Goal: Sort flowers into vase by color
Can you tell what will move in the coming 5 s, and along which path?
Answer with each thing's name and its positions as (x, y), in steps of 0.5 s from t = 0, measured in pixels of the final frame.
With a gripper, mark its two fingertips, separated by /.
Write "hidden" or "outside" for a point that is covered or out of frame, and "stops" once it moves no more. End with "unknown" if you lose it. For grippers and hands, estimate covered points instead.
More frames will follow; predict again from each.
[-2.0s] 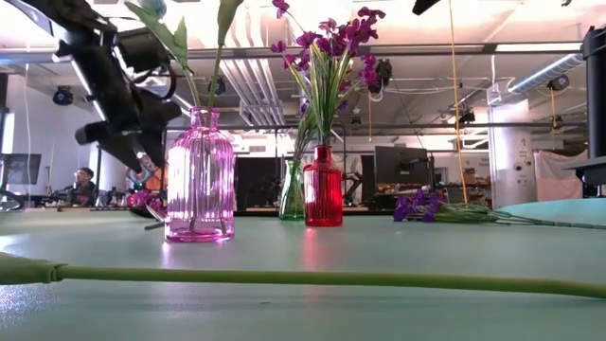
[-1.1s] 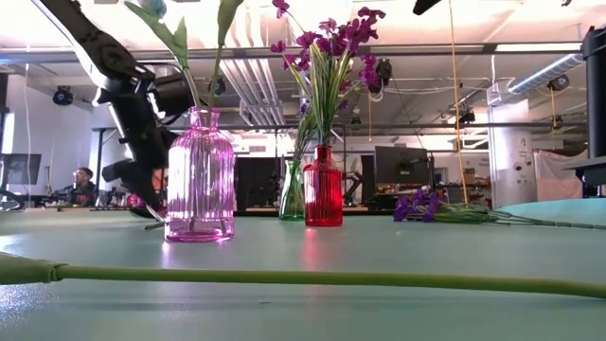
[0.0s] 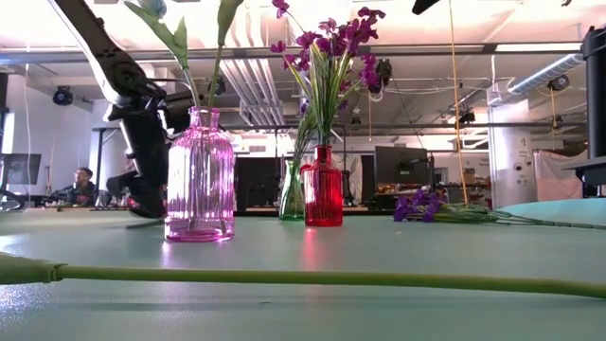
magenta flower bunch: (162, 210) (167, 210) (189, 156) (194, 34) hidden hidden hidden hidden hidden hidden hidden
robot's left gripper: (164, 224)/(179, 225) (169, 223)/(170, 223) (184, 173)/(184, 173) (195, 41)/(195, 41) outside outside outside outside outside outside outside
robot's right gripper: outside/(417, 11) outside/(417, 11) outside/(414, 9) outside/(403, 4) outside outside outside outside outside outside outside

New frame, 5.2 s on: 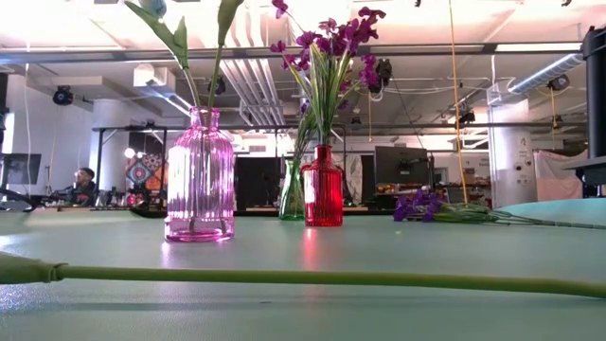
magenta flower bunch: hidden hidden (391, 11) (396, 24) (392, 35) (376, 45) (359, 50) (353, 55) (350, 56) (348, 57) (341, 54)
robot's left gripper: outside outside outside (196, 20)/(195, 13) (196, 39)/(195, 34) (208, 63)/(209, 59) (202, 77)/(205, 75) stops
robot's right gripper: outside outside outside (388, 16)/(389, 17) (394, 15)/(395, 16) (372, 30)/(373, 31) (355, 34)/(356, 35) (353, 39)/(354, 40) (352, 44)/(353, 45) (352, 48)/(352, 49) (339, 49)/(340, 50)

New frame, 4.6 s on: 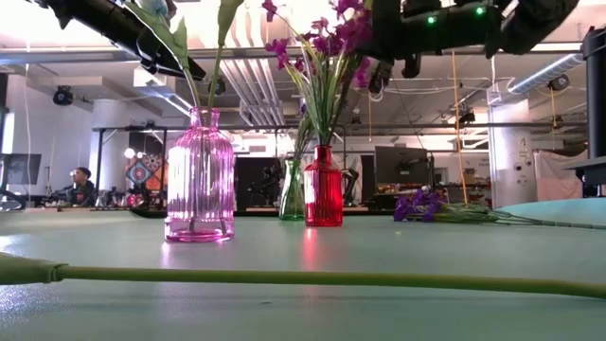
magenta flower bunch: (347, 57) (340, 53) (340, 53) (337, 57) (337, 58) (336, 61) (335, 64) (334, 66) (332, 63) (331, 64) (326, 72)
robot's right gripper: (349, 47)/(350, 48) (339, 49)/(340, 50) (340, 52)/(341, 53) (335, 61)/(336, 62) (333, 64)/(334, 65) (331, 64)/(332, 65) (337, 78)/(338, 79) (338, 80)/(339, 81) (333, 72)/(335, 73) (333, 72)/(335, 73) (326, 87)/(327, 87)

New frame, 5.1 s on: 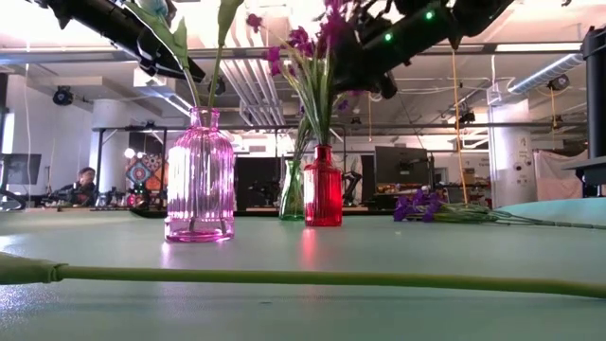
magenta flower bunch: (325, 73) (316, 84) (310, 95) (309, 96) (313, 94) (319, 94) (322, 96) (327, 98) (332, 98) stops
robot's left gripper: (201, 79)/(204, 76) (200, 80)/(204, 77) (200, 81)/(203, 77) (199, 82)/(203, 79) (200, 82)/(203, 79) (200, 82)/(203, 79) (200, 82)/(203, 78) (200, 82)/(203, 78) (199, 82)/(203, 78) (201, 56)/(205, 50) outside
robot's right gripper: (325, 90)/(326, 91) (320, 112)/(321, 113) (319, 124)/(320, 124) (320, 116)/(322, 116) (322, 107)/(333, 111) (329, 105)/(334, 107) (336, 120)/(338, 120) (334, 98)/(343, 102) (343, 64)/(356, 75) (361, 31)/(371, 54) outside/(370, 6)

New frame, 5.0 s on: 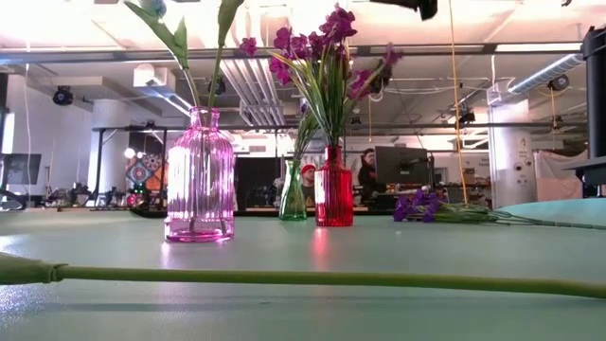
violet flower bunch: (459, 211) (459, 211) (459, 211) (459, 211) (459, 211) (453, 205) (437, 145) (410, 41) (382, 19) (355, 14) (334, 16)
robot's left gripper: outside (178, 25)/(185, 15) (172, 51)/(179, 42) (172, 49)/(179, 40) (176, 46)/(183, 37) (176, 46)/(183, 37) (185, 37)/(192, 28) outside outside outside outside
robot's right gripper: outside/(369, 3) (406, 9)/(420, 29) (474, 105)/(493, 109) (490, 175)/(516, 176) (497, 223)/(513, 217) (493, 222)/(494, 221) (459, 156)/(459, 156) (417, 66)/(418, 66) (373, 7)/(373, 7) (352, 9)/(353, 9) (337, 19)/(338, 19)

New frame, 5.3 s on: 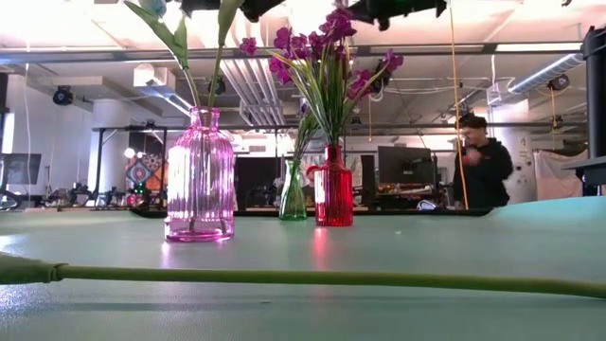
violet flower bunch: (324, 19) (317, 13) (315, 11) (314, 11) (313, 11) (302, 14) (283, 18) (266, 23) (251, 35) (257, 51) (268, 69)
robot's left gripper: outside outside outside outside outside outside outside (276, 26)/(276, 26) (259, 27)/(259, 27) (273, 59)/(273, 59) (283, 73)/(283, 73)
robot's right gripper: (343, 19)/(343, 19) outside outside outside outside outside (341, 1)/(346, 10) (342, 17)/(347, 25) (345, 25)/(350, 33) (345, 31)/(350, 39) (345, 31)/(350, 39)

